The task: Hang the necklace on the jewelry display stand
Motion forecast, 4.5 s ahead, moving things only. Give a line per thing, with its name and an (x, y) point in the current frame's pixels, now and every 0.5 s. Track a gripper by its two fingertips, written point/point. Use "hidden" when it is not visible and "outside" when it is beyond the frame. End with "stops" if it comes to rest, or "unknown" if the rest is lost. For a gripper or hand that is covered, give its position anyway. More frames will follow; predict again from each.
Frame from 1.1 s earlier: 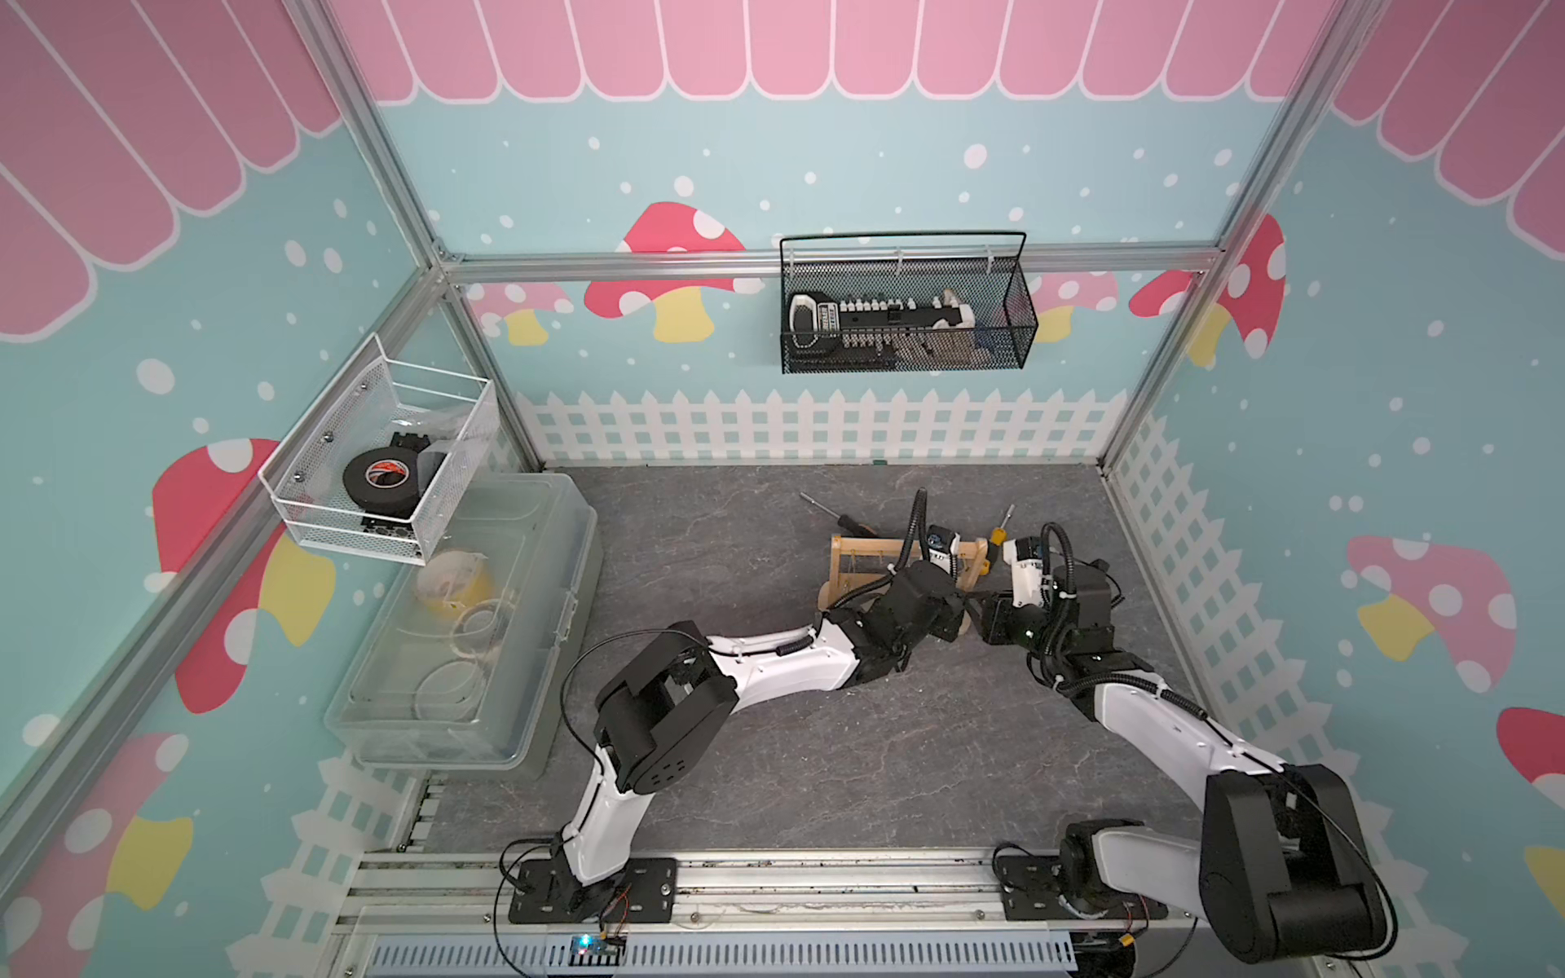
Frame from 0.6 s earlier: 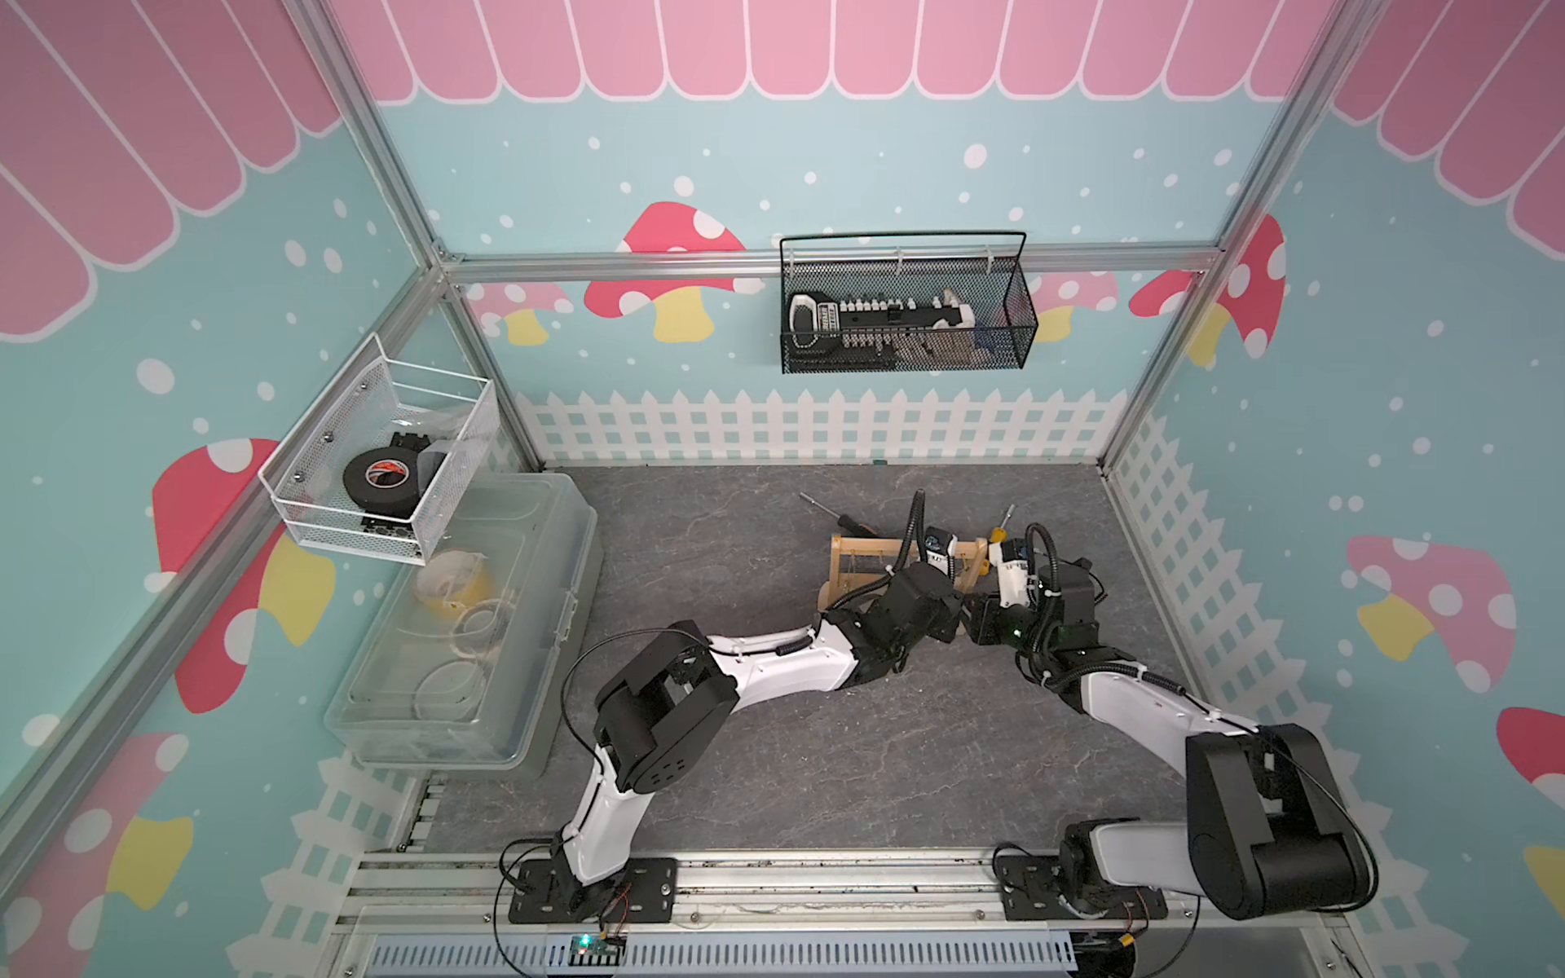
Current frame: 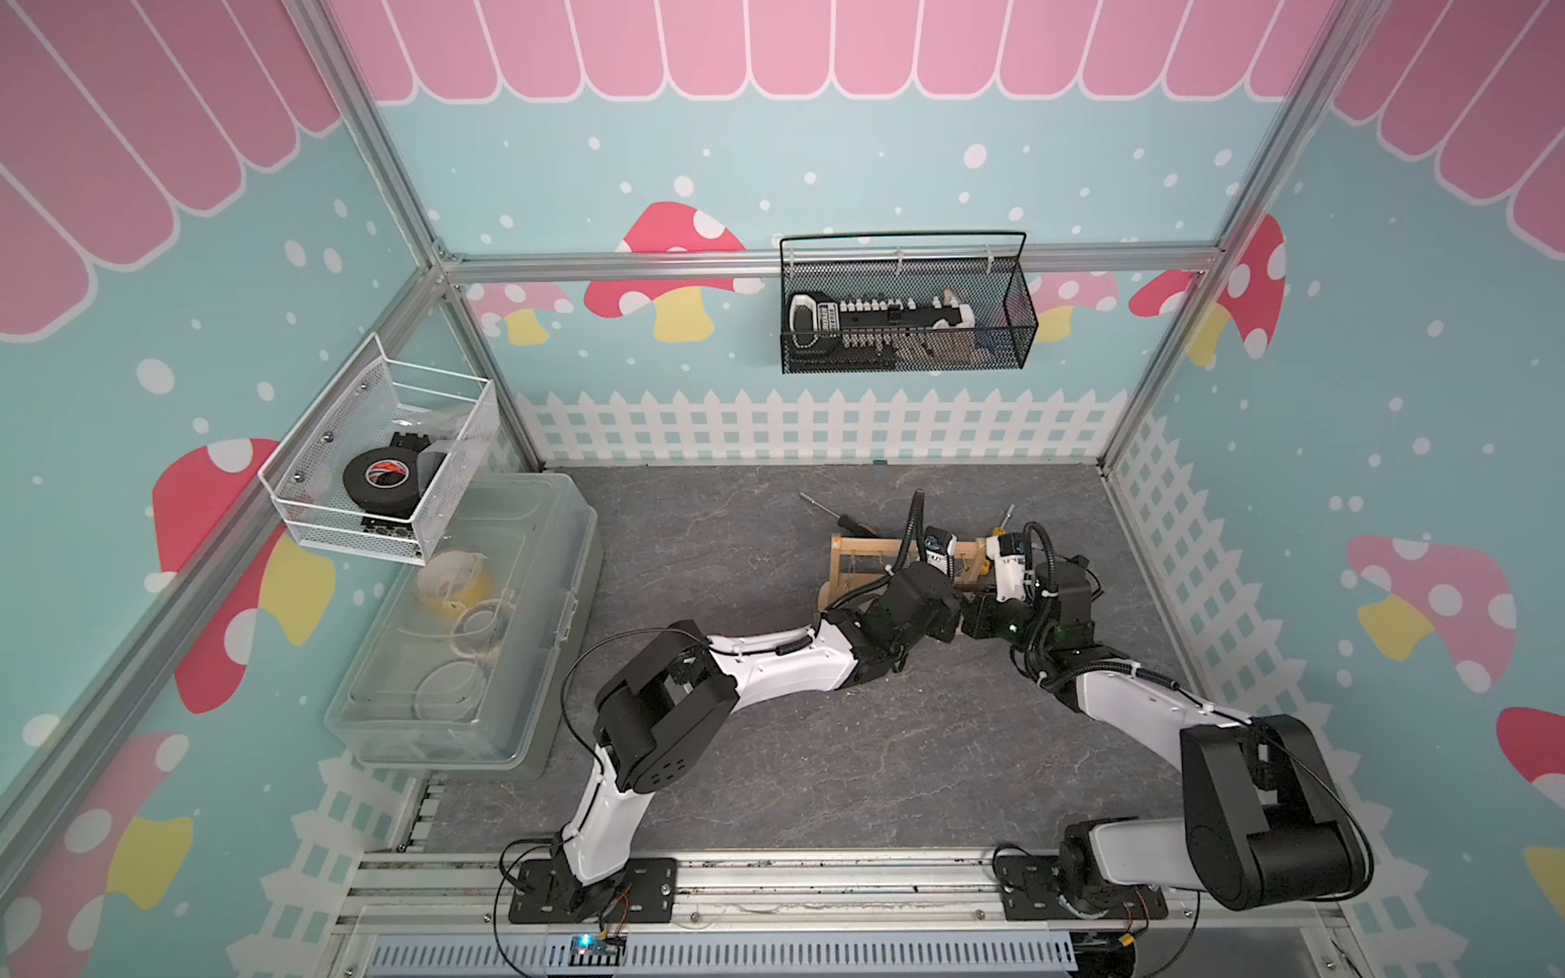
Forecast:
robot's left gripper: (950, 585)/(950, 585) (947, 583)/(948, 583) (954, 579)/(954, 579) (954, 581)/(958, 582) (947, 595)/(957, 598) (957, 602)/(968, 606) (776, 557)/(841, 559) (586, 597)/(648, 585) (602, 597)/(659, 589) (606, 587)/(663, 581)
robot's right gripper: (951, 590)/(952, 590) (956, 598)/(957, 598) (964, 597)/(966, 597) (960, 594)/(966, 594) (960, 593)/(971, 593) (972, 602)/(991, 603) (996, 601)/(1059, 609) (1021, 593)/(1087, 598) (1021, 598)/(1084, 603) (1008, 596)/(1069, 596)

